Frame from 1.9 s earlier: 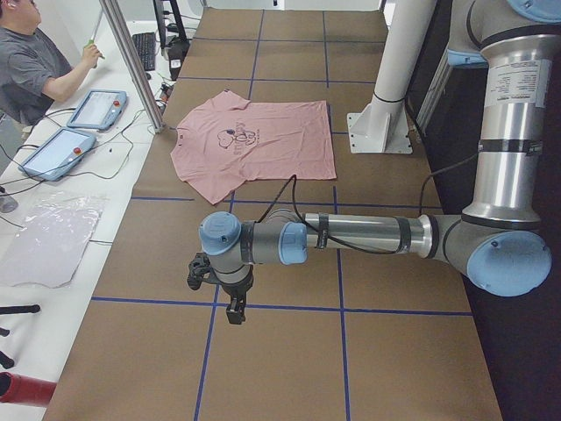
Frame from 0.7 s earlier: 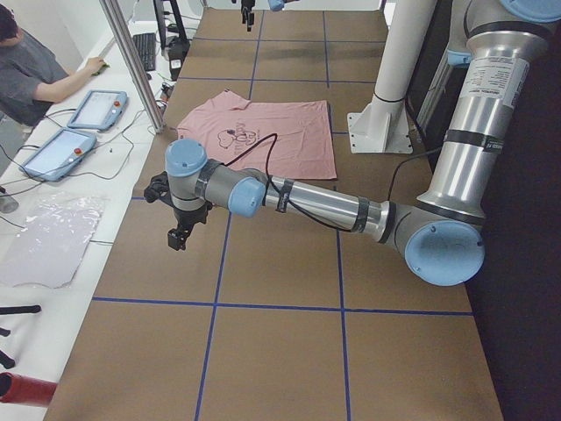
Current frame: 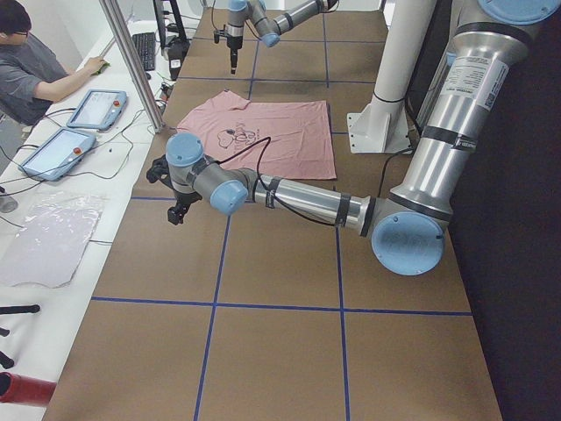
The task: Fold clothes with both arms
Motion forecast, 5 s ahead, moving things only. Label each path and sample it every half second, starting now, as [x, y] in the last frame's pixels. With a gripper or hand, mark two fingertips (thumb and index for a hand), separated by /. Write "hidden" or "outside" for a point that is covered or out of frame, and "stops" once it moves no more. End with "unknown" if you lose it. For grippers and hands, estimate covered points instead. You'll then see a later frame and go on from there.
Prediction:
person's right hand: [100, 58]/[108, 63] [100, 57]/[108, 62] [99, 56]/[107, 61] [98, 54]/[106, 59] [38, 36]/[42, 30] [29, 41]/[36, 36] [27, 43]/[35, 39] stops
robot's left gripper: [180, 221]/[198, 200] [184, 218]/[197, 196] [183, 218]/[196, 196] [183, 218]/[196, 196] [183, 218]/[196, 195] [183, 218]/[196, 195] [183, 218]/[196, 195] [182, 219]/[195, 196] [183, 212]/[194, 190] [195, 199]/[202, 179] [210, 203]/[212, 185]
robot's right gripper: [233, 74]/[232, 66] [227, 87]/[227, 78] [227, 91]/[227, 83] [227, 96]/[227, 87] [227, 95]/[227, 92] [222, 92]/[222, 92] [218, 97]/[218, 97] [217, 111]/[217, 111] [216, 116]/[217, 109] [223, 110]/[226, 100] [227, 89]/[228, 78]

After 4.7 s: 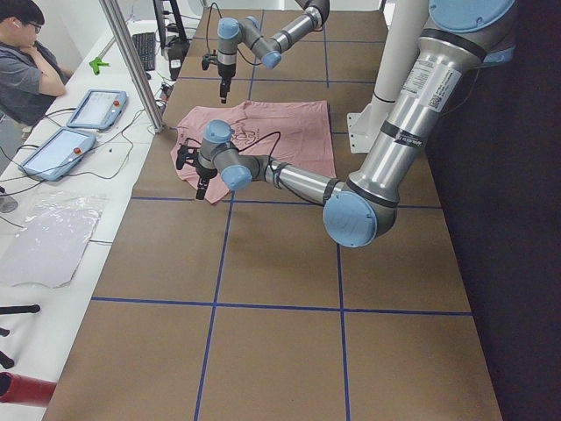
person's right hand: [25, 46]/[34, 41] [25, 45]/[34, 41] [25, 45]/[33, 40] [43, 48]/[51, 45] [75, 53]/[83, 53] [65, 46]/[72, 41] [32, 34]/[38, 19] [29, 30]/[34, 14] [34, 29]/[39, 15] [36, 29]/[40, 17] [29, 32]/[32, 20]
robot's left gripper: [203, 199]/[207, 180] [212, 207]/[215, 189] [213, 209]/[215, 193] [213, 207]/[214, 197] [213, 195]/[213, 195] [216, 163]/[216, 162] [218, 145]/[218, 145] [220, 144]/[220, 141] [225, 139]/[223, 123] [244, 146]/[241, 128] [268, 153]/[265, 135]
robot's right gripper: [224, 98]/[227, 87] [228, 86]/[229, 76] [228, 86]/[230, 76] [229, 87]/[230, 76] [229, 87]/[230, 77] [229, 87]/[230, 77] [229, 87]/[230, 77] [230, 88]/[231, 77] [240, 92]/[241, 82] [272, 95]/[274, 86] [308, 101]/[310, 91]

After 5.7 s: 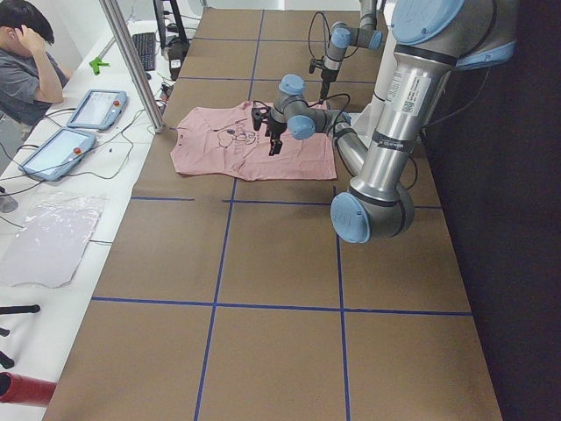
person's right hand: [19, 36]/[22, 25] [24, 35]/[27, 24] [29, 33]/[33, 23] [35, 30]/[39, 22] [41, 29]/[44, 22] [47, 32]/[49, 24] [37, 32]/[40, 23] [26, 33]/[31, 22] [25, 32]/[32, 22] [37, 30]/[47, 23] [42, 29]/[54, 23]
robot's left gripper: [270, 155]/[267, 138] [270, 155]/[267, 137] [270, 155]/[267, 137] [270, 155]/[267, 137] [275, 161]/[271, 143] [305, 175]/[297, 158] [327, 181]/[318, 165] [334, 184]/[325, 168] [335, 184]/[327, 170] [333, 181]/[329, 174] [331, 173]/[331, 173]

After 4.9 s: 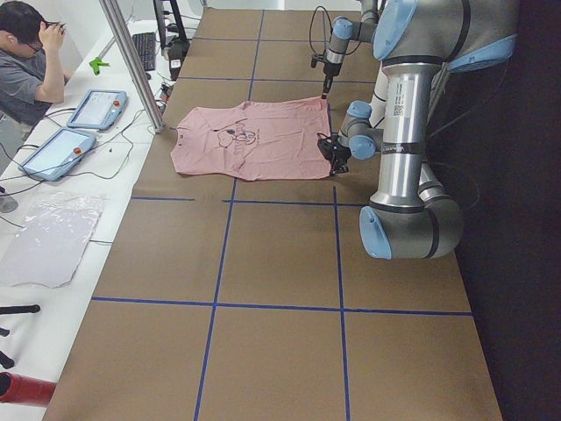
pink printed T-shirt: [253, 139] [262, 137] [270, 134] [270, 135] [269, 136] [262, 136] [255, 135] [250, 135] stops
person's right hand: [46, 28]/[59, 24] [30, 30]/[39, 22] [15, 32]/[21, 20] [13, 32]/[17, 22] [10, 33]/[14, 23] [9, 34]/[12, 23] [8, 34]/[10, 23] [8, 34]/[10, 23] [12, 34]/[14, 23] [15, 33]/[19, 23] [19, 32]/[24, 21]
robot's left gripper: [331, 176]/[331, 175] [334, 165]/[333, 165] [346, 150]/[346, 150] [359, 140]/[359, 139] [323, 137]/[323, 136] [267, 142]/[267, 142] [229, 160]/[229, 159] [219, 166]/[219, 166] [217, 167]/[217, 166] [217, 164]/[217, 163] [217, 165]/[217, 155]
robot's right gripper: [322, 100]/[322, 99] [324, 94]/[324, 94] [343, 83]/[343, 83] [344, 77]/[344, 77] [309, 76]/[309, 76] [262, 75]/[262, 75] [234, 79]/[235, 79] [221, 88]/[221, 87] [219, 89]/[219, 89] [220, 92]/[220, 90] [227, 96]/[230, 87]

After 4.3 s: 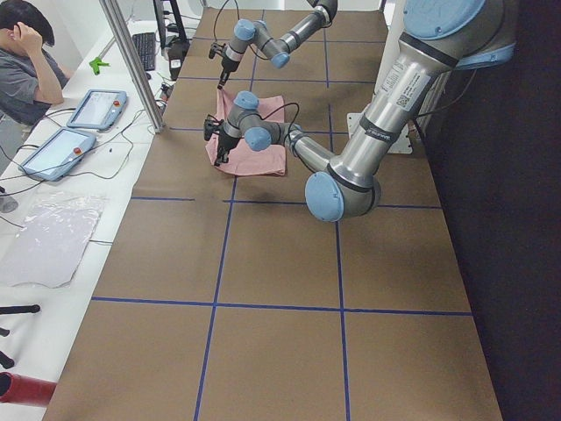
pink printed T-shirt: [248, 136] [248, 136] [248, 137] [248, 137] [248, 137] [249, 136] [252, 134] [256, 131] [268, 125] [293, 117] [298, 115]
robot's left gripper: [217, 164]/[217, 164] [217, 166]/[217, 158] [221, 157]/[221, 140] [226, 143]/[226, 125] [228, 140]/[227, 123] [228, 140]/[227, 122] [228, 140]/[227, 122] [229, 138]/[227, 120] [231, 135]/[229, 117] [239, 135]/[237, 117] [260, 138]/[256, 120]
robot's right gripper: [219, 91]/[219, 90] [224, 96]/[226, 89] [244, 92]/[247, 83] [271, 97]/[274, 88] [279, 104]/[282, 94] [278, 105]/[280, 95] [279, 102]/[279, 100] [284, 95]/[284, 94] [319, 88]/[319, 88] [354, 92]/[354, 90] [340, 89]/[339, 81]

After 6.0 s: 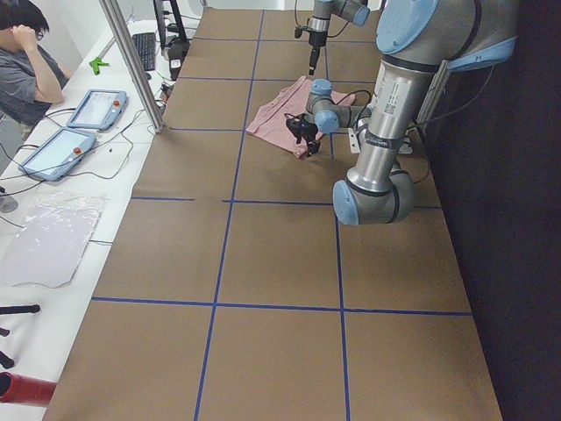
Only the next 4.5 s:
pink printed T-shirt: [298, 115] [298, 115] [298, 114] [292, 116] [286, 119] [277, 123] [267, 126] [264, 127] stops
person's right hand: [15, 34]/[17, 26] [18, 35]/[22, 27] [20, 36]/[23, 28] [22, 34]/[27, 25] [25, 32]/[30, 21] stops
robot's left gripper: [308, 157]/[298, 145] [303, 157]/[295, 147] [296, 153]/[296, 153] [283, 151]/[283, 150] [256, 147]/[256, 147] [232, 143]/[232, 143] [212, 140]/[212, 139] [206, 142]/[206, 141] [209, 143]/[208, 128] [240, 147]/[236, 130]

